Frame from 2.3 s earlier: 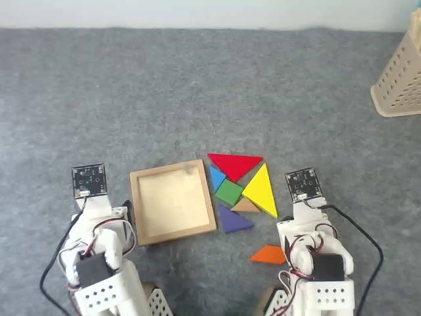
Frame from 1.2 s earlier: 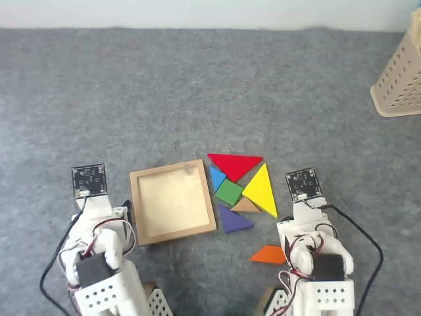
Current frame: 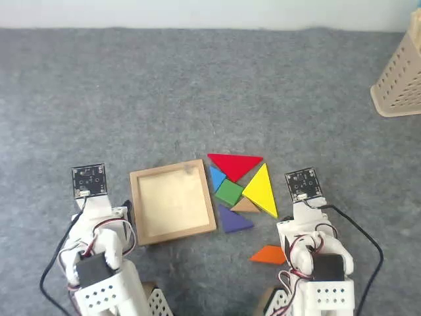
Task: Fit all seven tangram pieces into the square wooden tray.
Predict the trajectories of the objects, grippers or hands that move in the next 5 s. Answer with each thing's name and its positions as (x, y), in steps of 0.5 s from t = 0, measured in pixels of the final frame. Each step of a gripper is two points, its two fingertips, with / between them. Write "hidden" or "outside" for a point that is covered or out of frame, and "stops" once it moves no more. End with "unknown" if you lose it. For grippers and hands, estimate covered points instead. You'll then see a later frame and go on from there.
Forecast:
orange parallelogram: (272, 255) (272, 255) (272, 255) (272, 255) (272, 255) hidden hidden (294, 224) stops
right gripper: (294, 228)/(301, 226) (296, 230)/(302, 228) (297, 233)/(303, 229) (288, 242)/(292, 237) (267, 256)/(268, 249) (266, 255)/(267, 248) (267, 247)/(269, 241) (289, 221)/(293, 216) (276, 188)/(282, 185) (256, 178)/(269, 171) (250, 185)/(269, 173)

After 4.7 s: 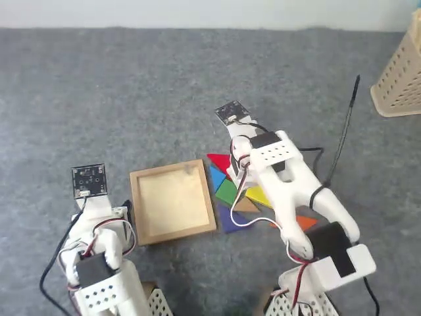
yellow large triangle: (264, 190) (265, 190) (265, 197) (264, 201) hidden hidden hidden (262, 179) (238, 183) (199, 191) (188, 192)
right gripper: (249, 180)/(265, 171) (251, 188)/(272, 175) (253, 191)/(274, 178) (254, 196)/(275, 183) (256, 205)/(275, 190) (258, 214)/(274, 196) (255, 201)/(272, 185) (252, 188)/(270, 174) (228, 187)/(246, 175) (188, 195)/(207, 184) (176, 198)/(197, 187)

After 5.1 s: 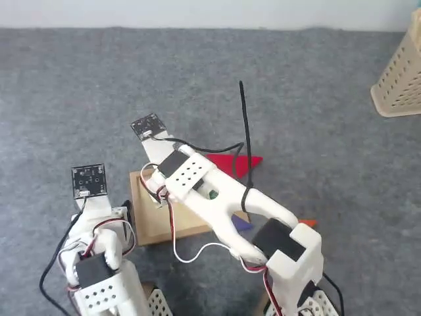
purple medium triangle: (233, 221) (233, 221) (233, 221) hidden (233, 221) (233, 221) (233, 221) (233, 221) hidden hidden (242, 221)
right gripper: (175, 198)/(197, 187) (201, 182)/(223, 173) (201, 199)/(218, 186) (203, 206)/(210, 198) (220, 194)/(226, 189) (216, 198)/(222, 193) (212, 203)/(218, 198) (209, 207)/(214, 202) (206, 210)/(211, 205) (203, 213)/(208, 208) (213, 203)/(218, 199)

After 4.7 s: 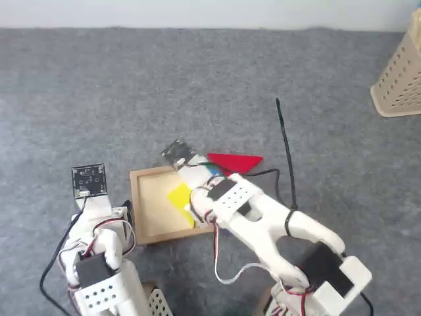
yellow large triangle: (187, 199) (195, 191) (229, 167) stops
red large triangle: (235, 165) (239, 162) hidden hidden (278, 153) (278, 153) hidden hidden hidden hidden hidden
blue small triangle: (213, 175) hidden (252, 152) hidden (257, 154) (257, 154) (256, 154) hidden hidden hidden (254, 154)
green square: hidden hidden (268, 186) (273, 186) (277, 185) (278, 185) (281, 185) stops
purple medium triangle: hidden (242, 221) (251, 223) stops
square wooden tray: (172, 202) (180, 199) (215, 172) stops
right gripper: (204, 213)/(209, 207) (218, 197)/(224, 193) (254, 176)/(261, 174) (256, 171)/(262, 170) (275, 178)/(283, 176) (284, 175)/(296, 164) (278, 171)/(293, 154) (273, 170)/(287, 152) (269, 167)/(282, 149) (265, 165)/(278, 147) (275, 165)/(289, 148)

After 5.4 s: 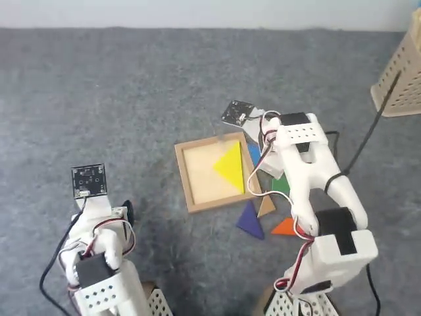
red large triangle: hidden hidden hidden (288, 157) hidden hidden (285, 162) (289, 168) stops
green square: (284, 186) (284, 186) (284, 186) (284, 186) (284, 186) (284, 186) (287, 194) (293, 207) stops
right gripper: (279, 169)/(292, 148) (278, 173)/(289, 154) (276, 169)/(287, 150) (273, 165)/(284, 146) (275, 164)/(286, 144) (277, 163)/(289, 144) (277, 159)/(289, 142) (282, 164)/(294, 146) (290, 178)/(299, 156) stops

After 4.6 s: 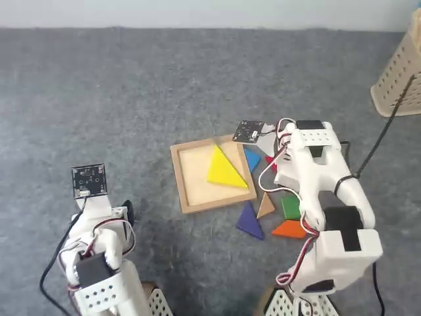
red large triangle: (293, 169) (291, 166) (264, 138) (247, 142) (230, 146) (213, 150) hidden hidden hidden hidden (205, 147)
right gripper: (292, 179)/(299, 157) (291, 175)/(299, 157) (262, 148)/(273, 130) (246, 152)/(256, 134) (230, 156)/(238, 138) (214, 161)/(221, 142) (214, 162)/(211, 142) (214, 165)/(210, 143) (222, 164)/(219, 142) (216, 157)/(217, 136) (214, 160)/(218, 139)

